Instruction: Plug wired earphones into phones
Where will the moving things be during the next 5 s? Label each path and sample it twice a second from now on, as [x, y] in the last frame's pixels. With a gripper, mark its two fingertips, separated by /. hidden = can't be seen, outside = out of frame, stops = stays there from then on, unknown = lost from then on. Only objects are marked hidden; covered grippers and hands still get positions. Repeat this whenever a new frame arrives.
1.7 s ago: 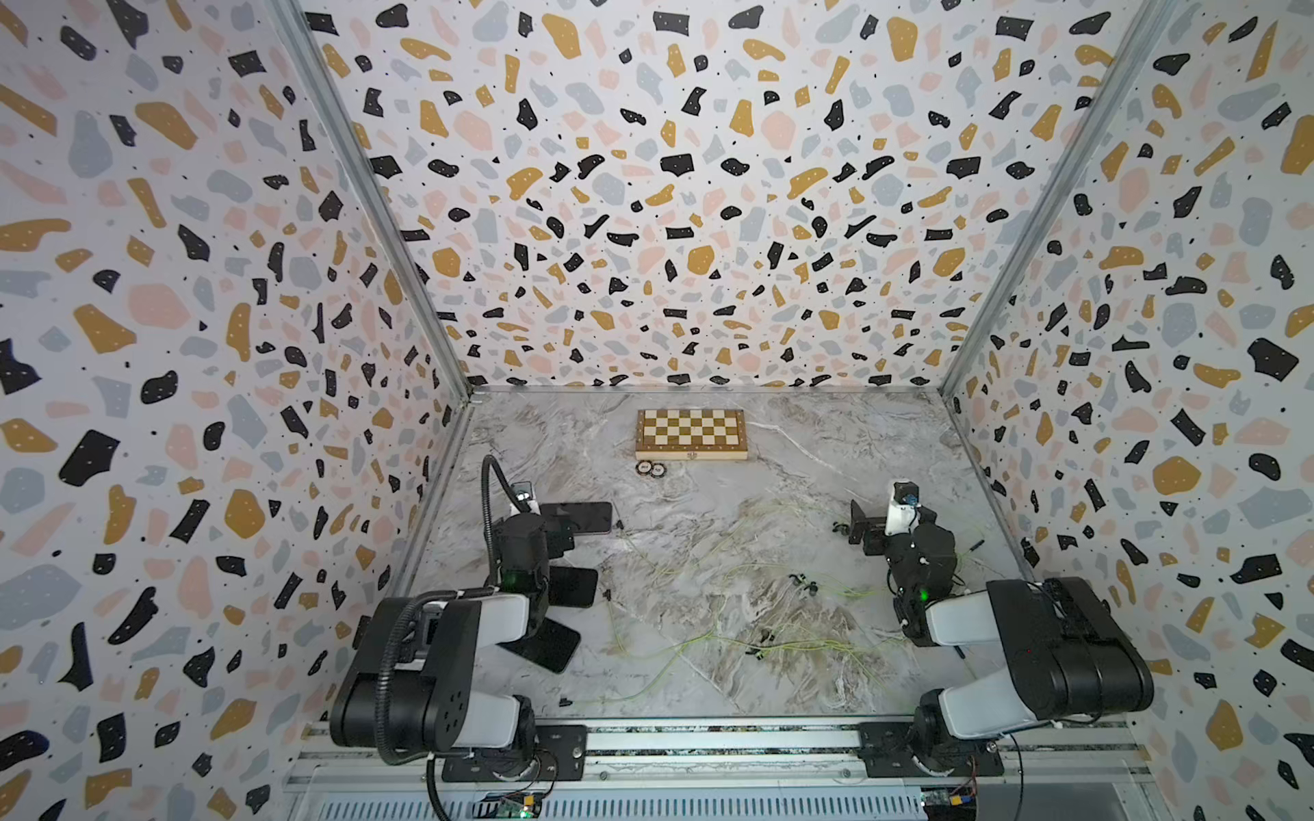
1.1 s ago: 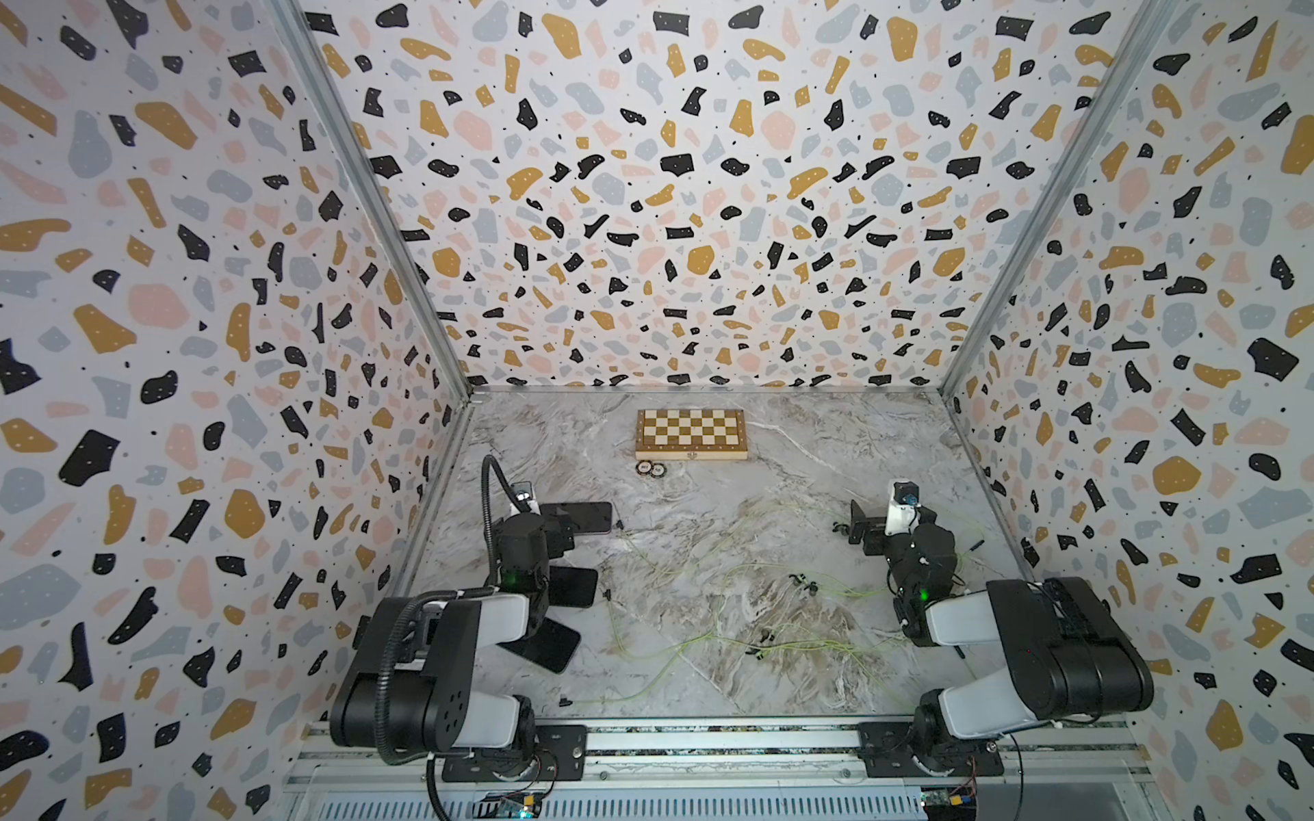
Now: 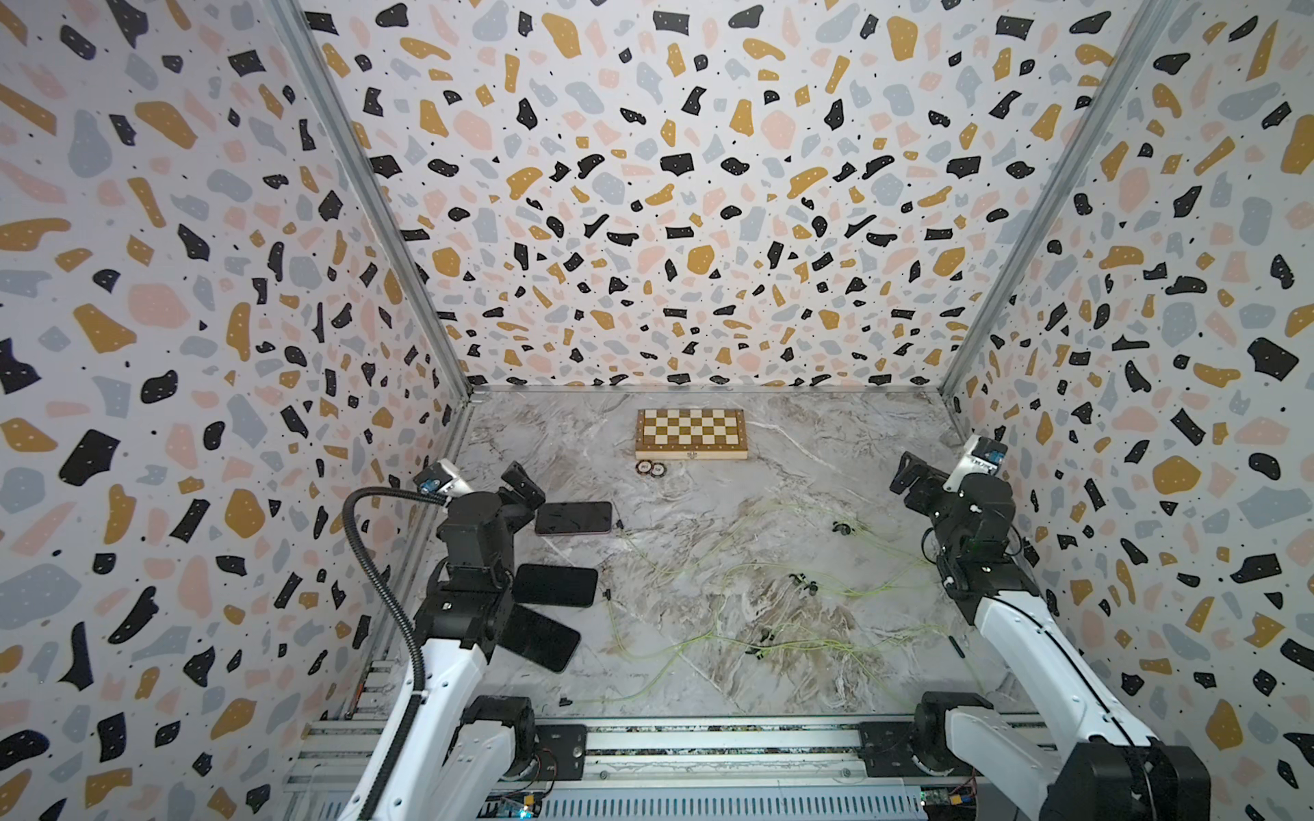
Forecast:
robot's left gripper: [471, 502]/[518, 466] [513, 549]/[557, 514] [516, 583]/[557, 542] [514, 599]/[551, 554] [515, 603]/[549, 556] [515, 606]/[546, 559] [511, 612]/[541, 563] [510, 611]/[541, 564] [535, 576]/[559, 531] [568, 548]/[585, 501] [576, 545]/[590, 503]
robot's right gripper: [903, 456]/[952, 478] [805, 450]/[847, 455] [659, 504]/[681, 493] [624, 523]/[640, 517] [615, 525]/[626, 521] [615, 526]/[622, 524] [615, 526]/[619, 525] [615, 526]/[617, 525] [662, 485]/[664, 484] [699, 491]/[701, 490] [699, 488]/[701, 487]

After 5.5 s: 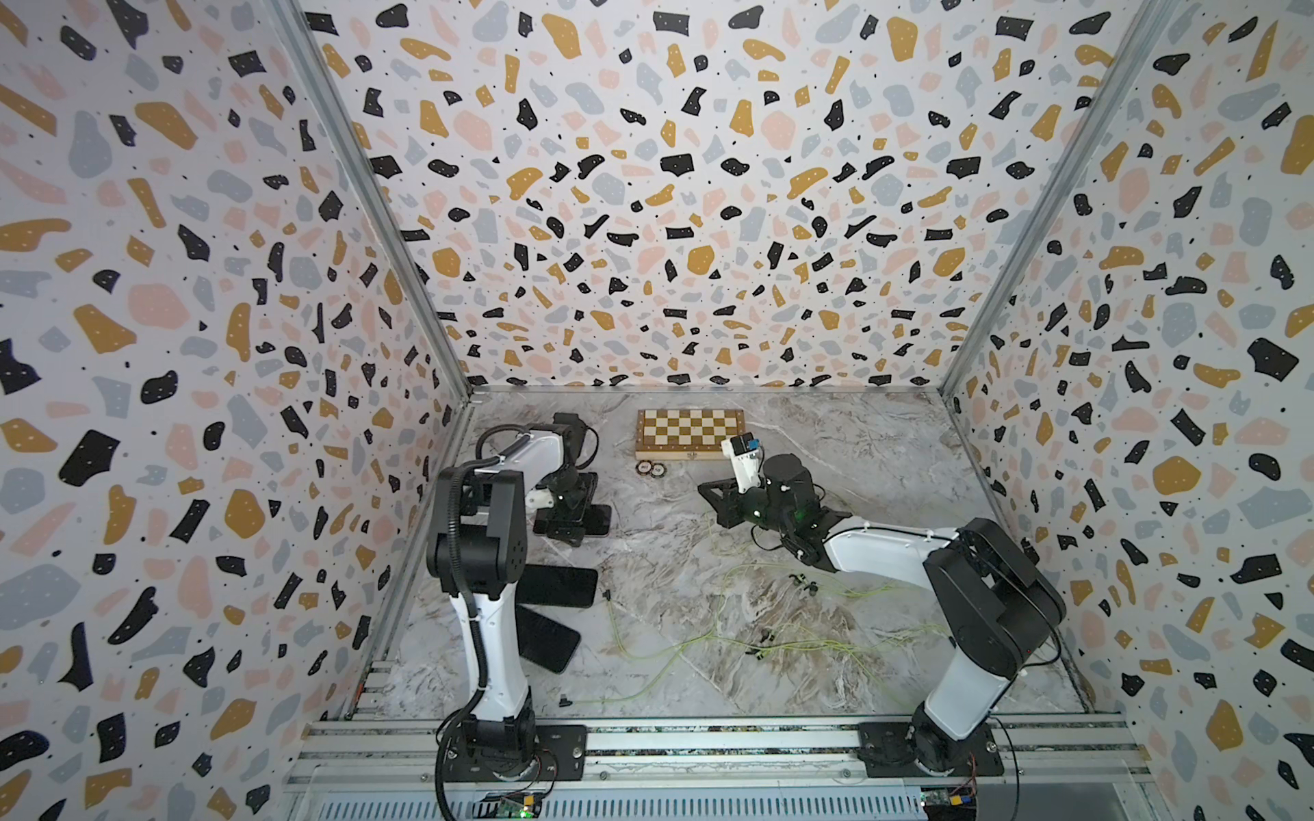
black smartphone: [573, 519] [573, 521] [577, 509] [595, 513] stops
robot's left gripper: [578, 545]/[589, 505] [583, 538]/[590, 508] [587, 526]/[594, 492] [611, 532]/[612, 494] [620, 535]/[617, 496] stops
robot's right gripper: [699, 489]/[702, 488] [699, 488]/[702, 487] [673, 503]/[675, 502] [674, 521]/[676, 519] [665, 525]/[667, 523] [658, 520]/[660, 518] [659, 520]/[661, 518] [657, 519]/[659, 517] [661, 518]/[664, 517] [656, 520]/[658, 518] [648, 521]/[651, 519]

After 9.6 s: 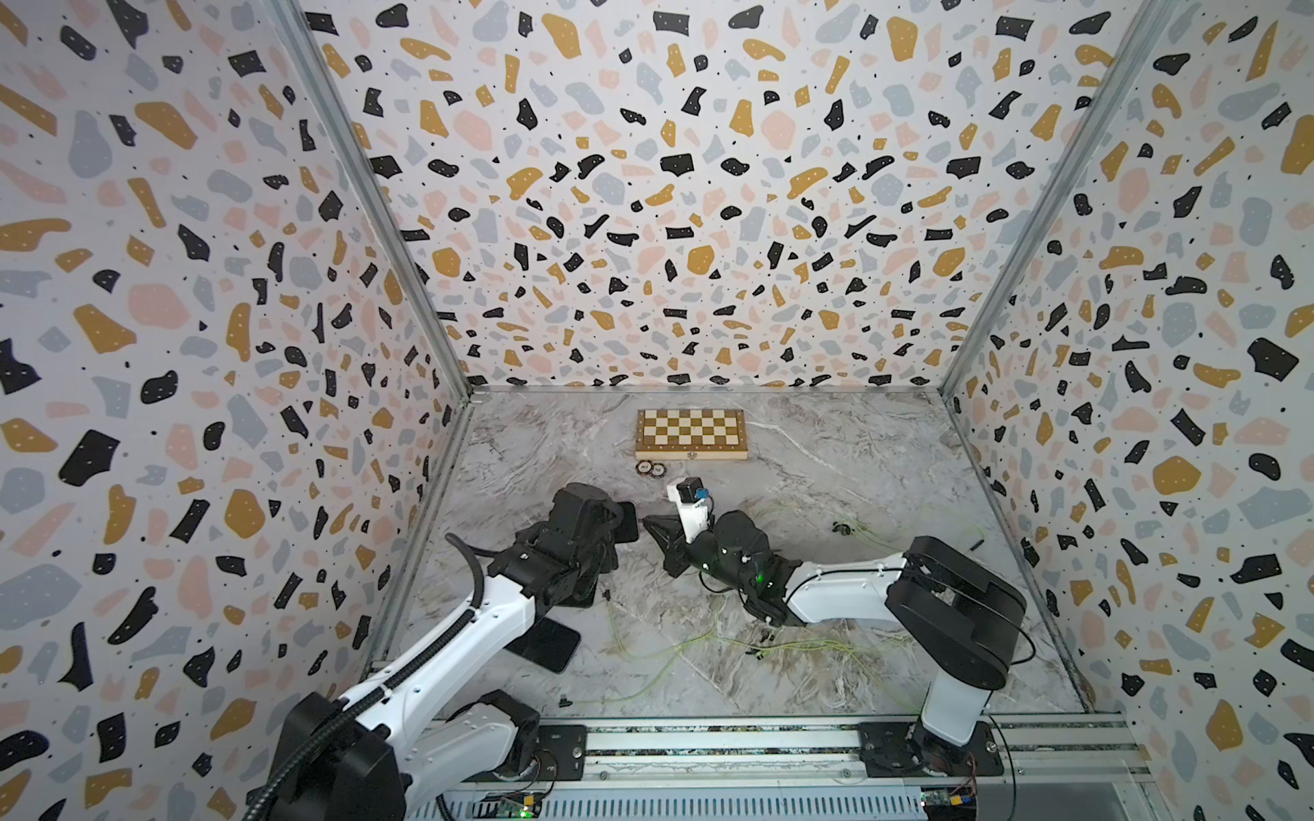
robot's left gripper: [611, 542]/[607, 503] [610, 542]/[606, 503] [611, 539]/[607, 500] [613, 536]/[608, 498] [611, 538]/[606, 499] [603, 539]/[600, 500] [595, 530]/[594, 492] [599, 526]/[600, 484] [571, 525]/[581, 475] [517, 608]/[540, 551] [505, 638]/[530, 579]
robot's right gripper: [643, 523]/[646, 522] [643, 525]/[645, 523] [644, 520]/[646, 519] [644, 519]/[646, 517] [638, 520]/[640, 519] [658, 524]/[681, 511] [701, 495]/[723, 488] [711, 498]/[731, 496] [709, 506]/[727, 505] [635, 593]/[651, 585] [612, 601]/[624, 597]

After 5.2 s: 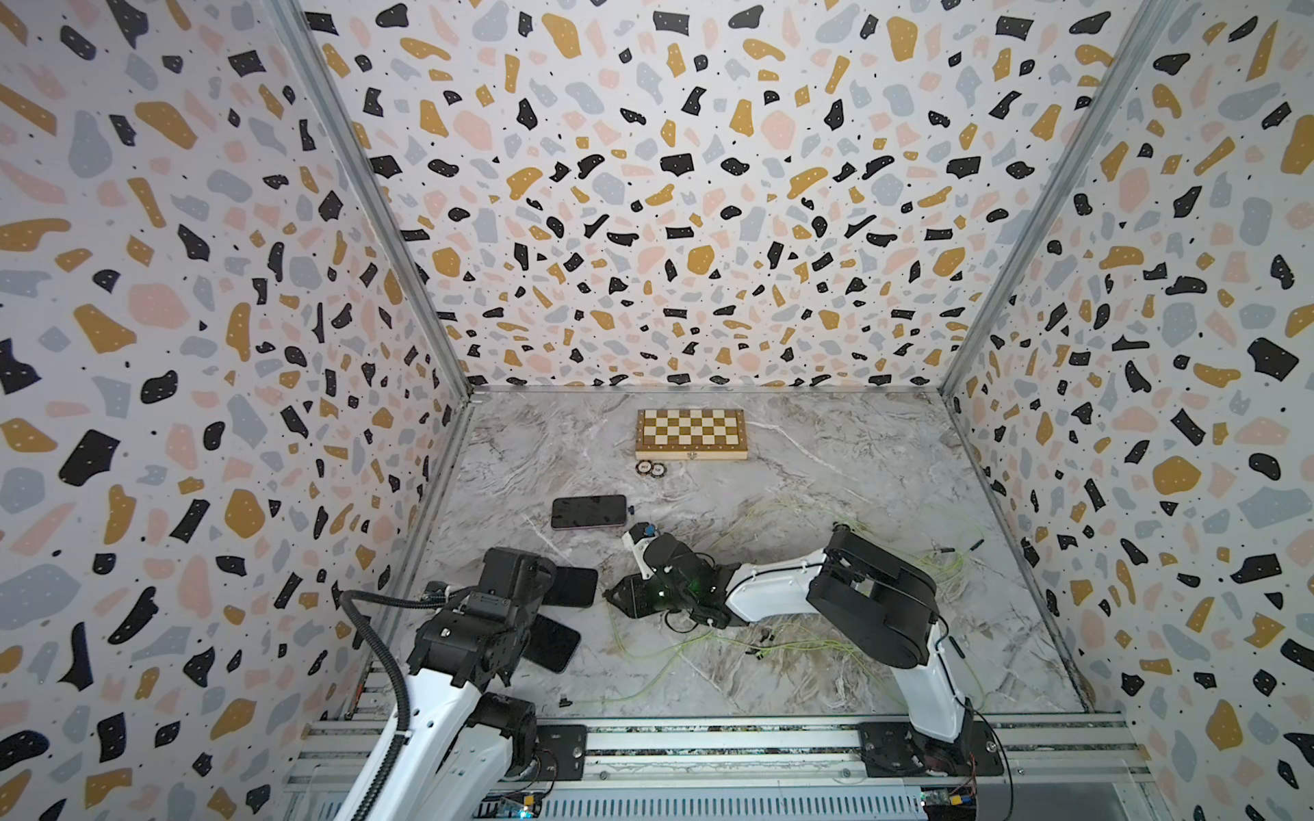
robot's left gripper: [504, 639]/[529, 580] [501, 641]/[526, 581] [501, 641]/[525, 582] [505, 640]/[529, 581] [541, 625]/[563, 571] [549, 610]/[569, 558] [556, 614]/[573, 566] [558, 609]/[572, 568] [561, 605]/[573, 572] [568, 597]/[575, 560] [575, 598]/[573, 559]
robot's right gripper: [607, 598]/[618, 595] [605, 596]/[612, 594] [603, 597]/[609, 595] [605, 596]/[608, 596] [641, 584]/[644, 583] [661, 576]/[663, 575] [661, 574]/[663, 573] [662, 574]/[664, 573] [664, 575]/[666, 574] [650, 590]/[653, 588] [630, 582]/[632, 580]

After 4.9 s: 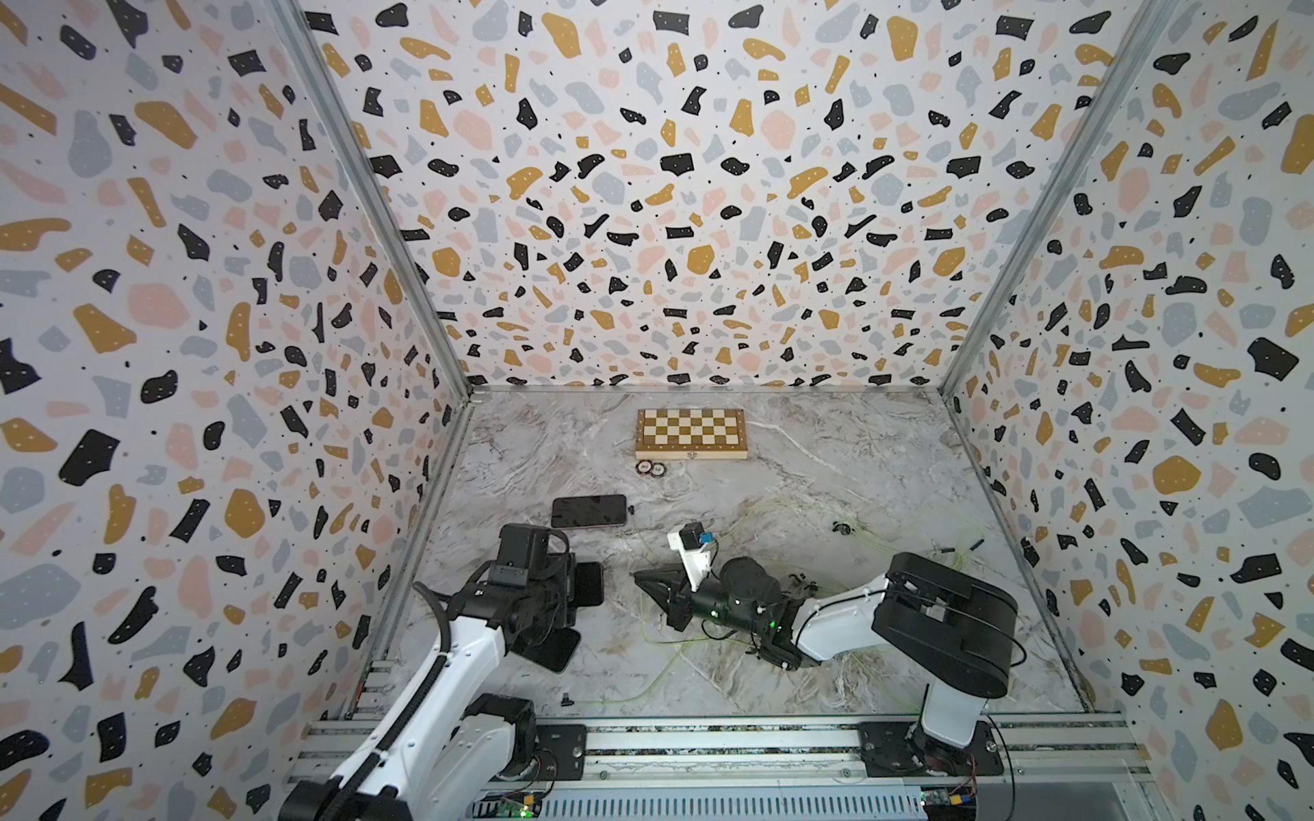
robot's right gripper: [636, 580]/[638, 578] [612, 584]/[614, 582] [608, 571]/[610, 569] stops

